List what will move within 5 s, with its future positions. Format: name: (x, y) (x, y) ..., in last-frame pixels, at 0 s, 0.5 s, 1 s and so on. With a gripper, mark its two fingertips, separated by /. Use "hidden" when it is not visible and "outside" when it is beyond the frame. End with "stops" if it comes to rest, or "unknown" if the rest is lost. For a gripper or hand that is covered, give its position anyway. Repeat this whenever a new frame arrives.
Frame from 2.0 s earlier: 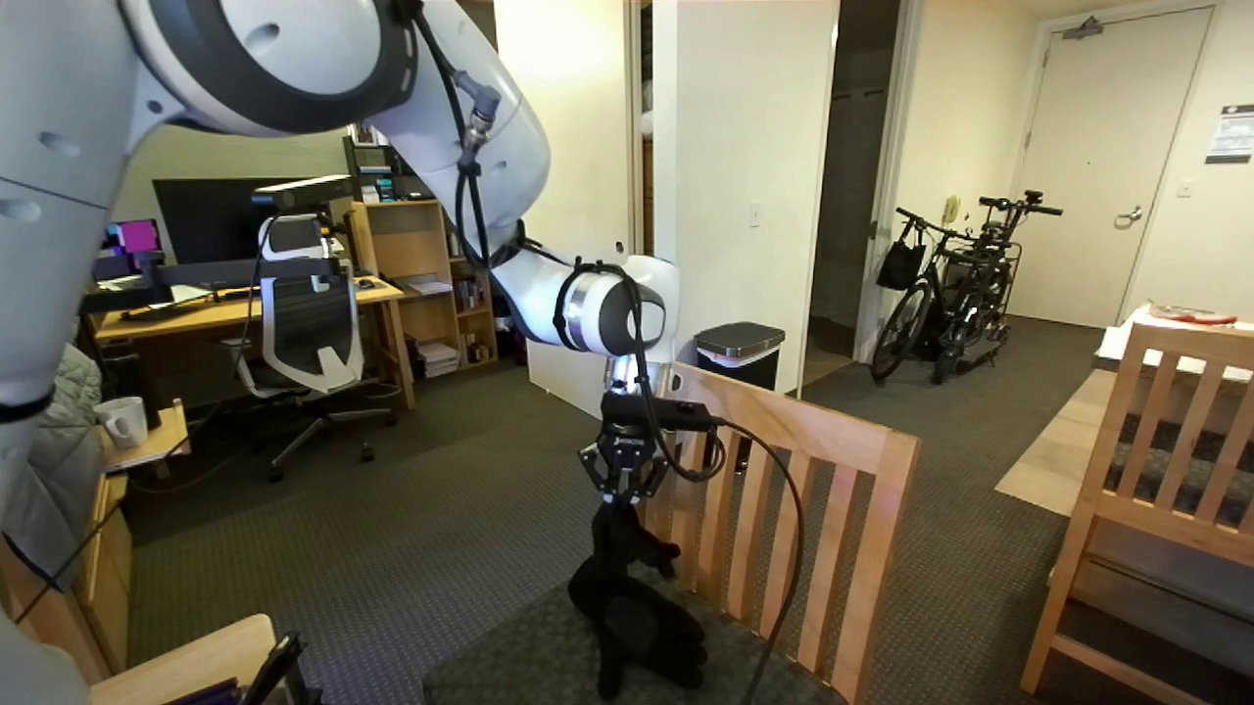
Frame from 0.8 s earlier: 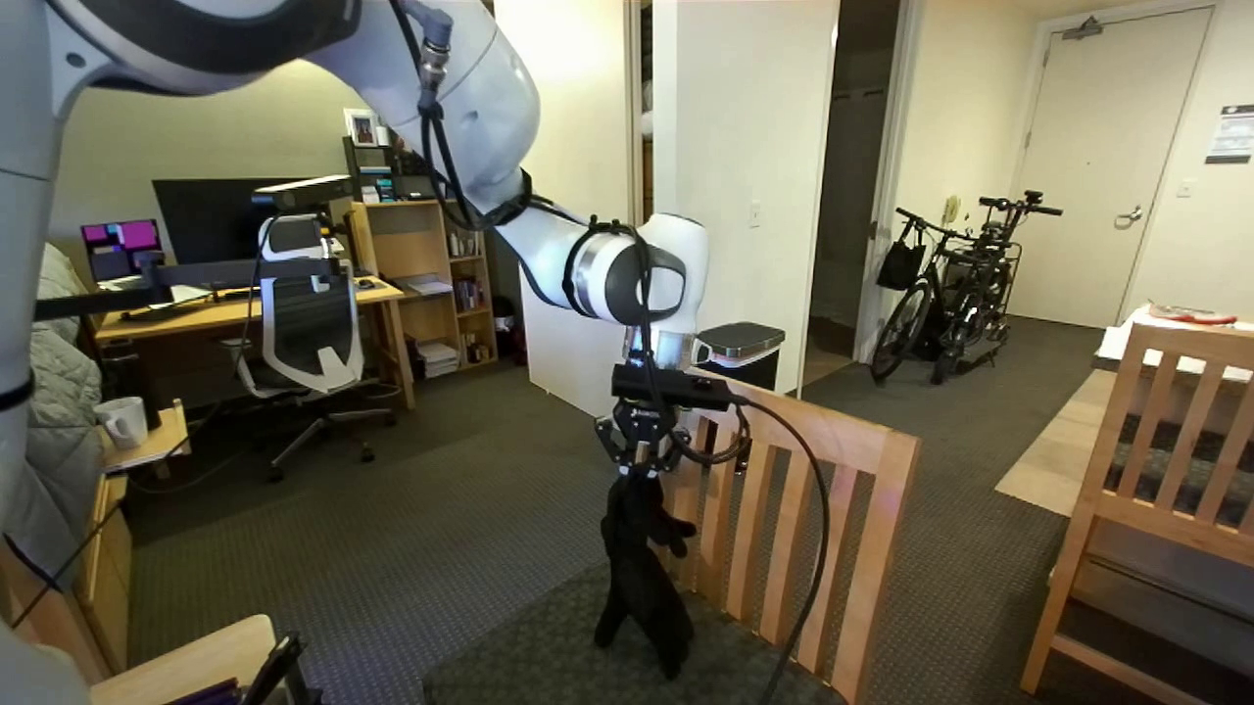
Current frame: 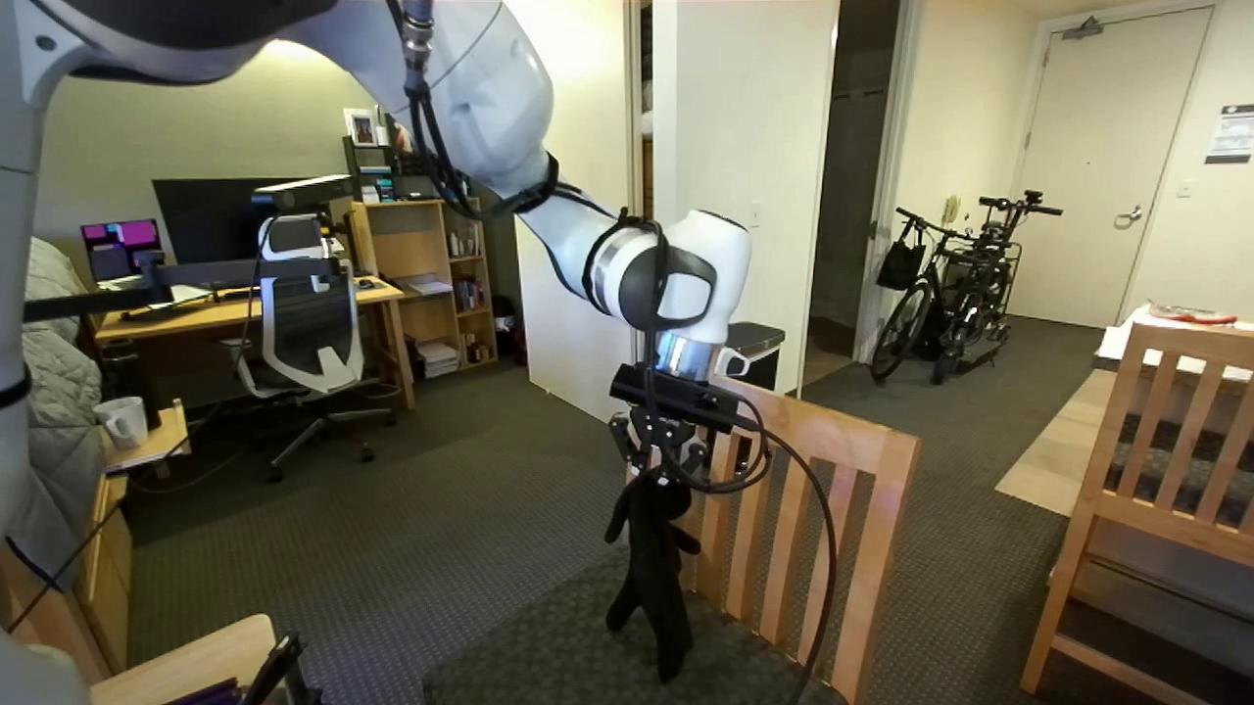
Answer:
black gloves: (654, 570) (661, 558) (662, 549) (664, 542) (662, 541) (661, 542) (660, 542) (666, 536) (683, 525) (705, 514) (715, 515)
gripper: (646, 496)/(640, 494) (652, 487)/(647, 485) (652, 480)/(647, 478) (655, 475)/(650, 472) (648, 476)/(643, 473) (648, 477)/(643, 474) (648, 477)/(643, 474) (648, 477)/(643, 475) (683, 450)/(677, 448) (715, 432)/(709, 430) (708, 436)/(703, 434)

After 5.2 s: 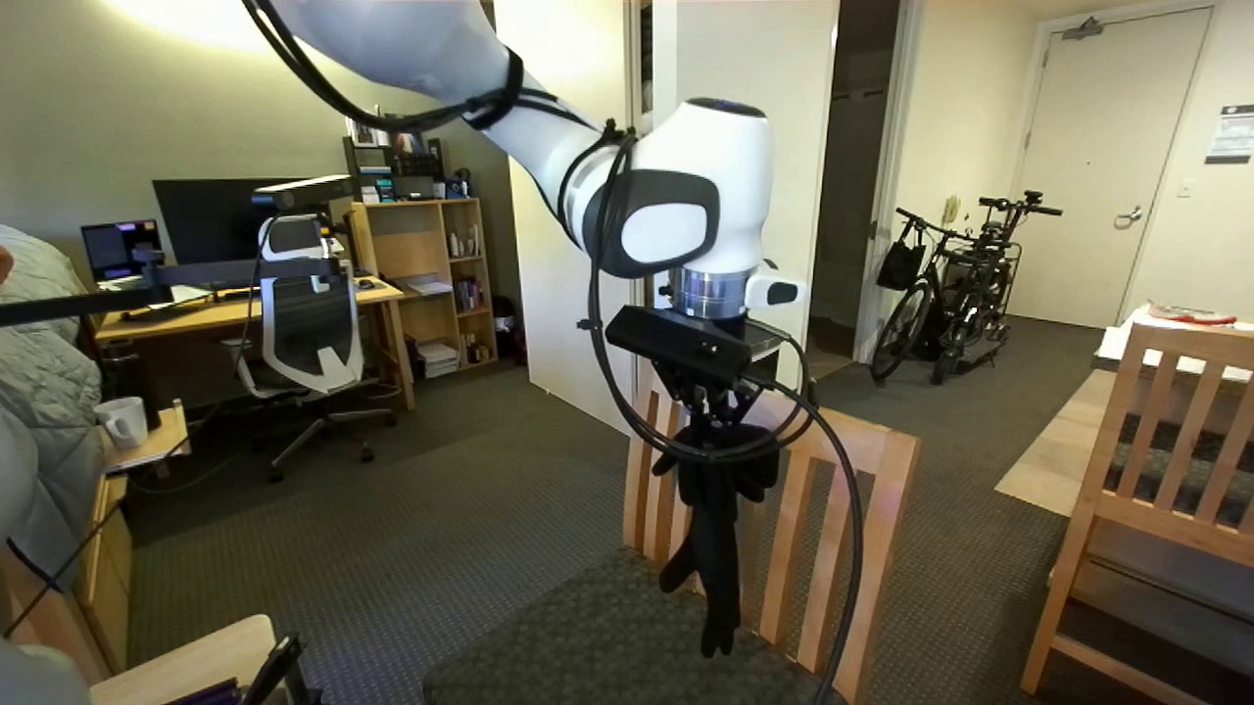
black gloves: (715, 519) (721, 497) (716, 513) (713, 533) (714, 555) (716, 566) (718, 577) (722, 583) (724, 587) (721, 599) (720, 613)
gripper: (705, 435)/(699, 433) (701, 424)/(696, 421) (700, 431)/(696, 428) (696, 462)/(692, 457) (692, 487)/(689, 483) (689, 516)/(686, 512) (697, 527)/(694, 523) (709, 512)/(706, 508) (712, 518)/(708, 514) (703, 534)/(699, 530) (695, 562)/(692, 557)

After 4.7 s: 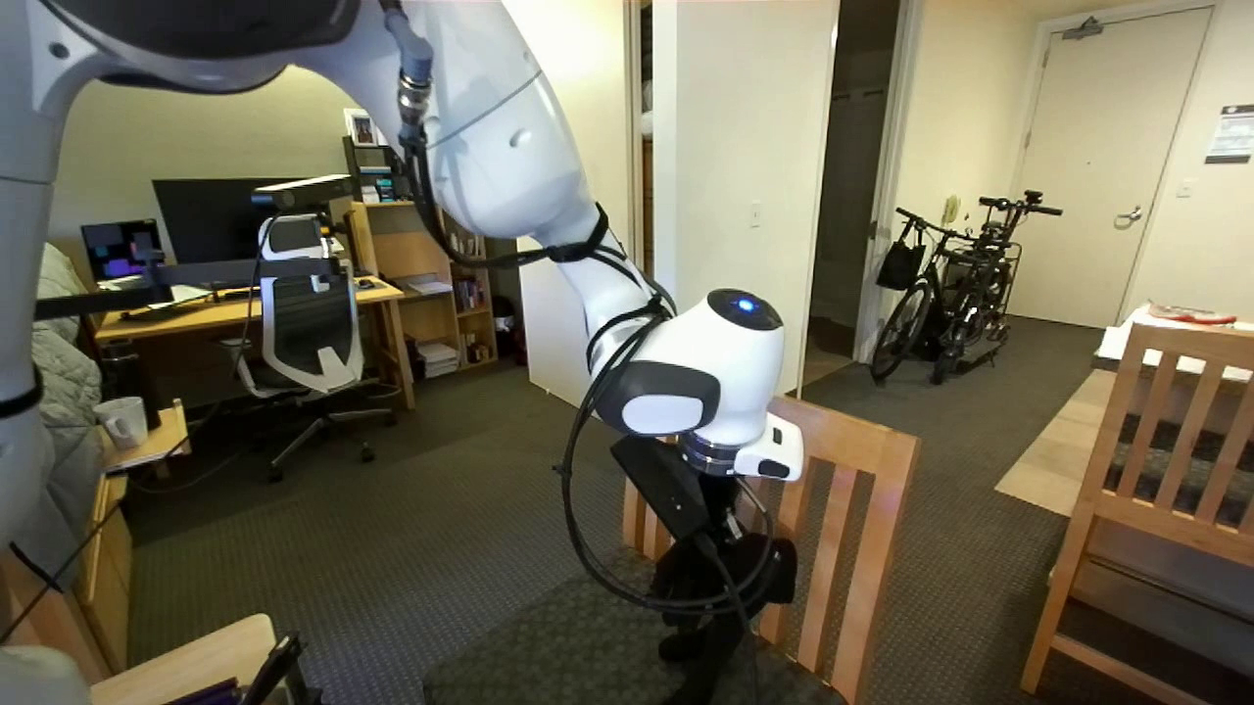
black gloves: (719, 607) (721, 618) (723, 629) (725, 640) (728, 648) stops
gripper: (698, 547)/(694, 542) (697, 571)/(694, 567) (699, 590)/(696, 585) (702, 603)/(699, 598) (704, 619)/(701, 613) (707, 639)/(703, 633) (709, 637)/(705, 631) (709, 636)/(706, 631) (713, 634)/(702, 619) (723, 638)/(691, 598) (723, 646)/(677, 594)

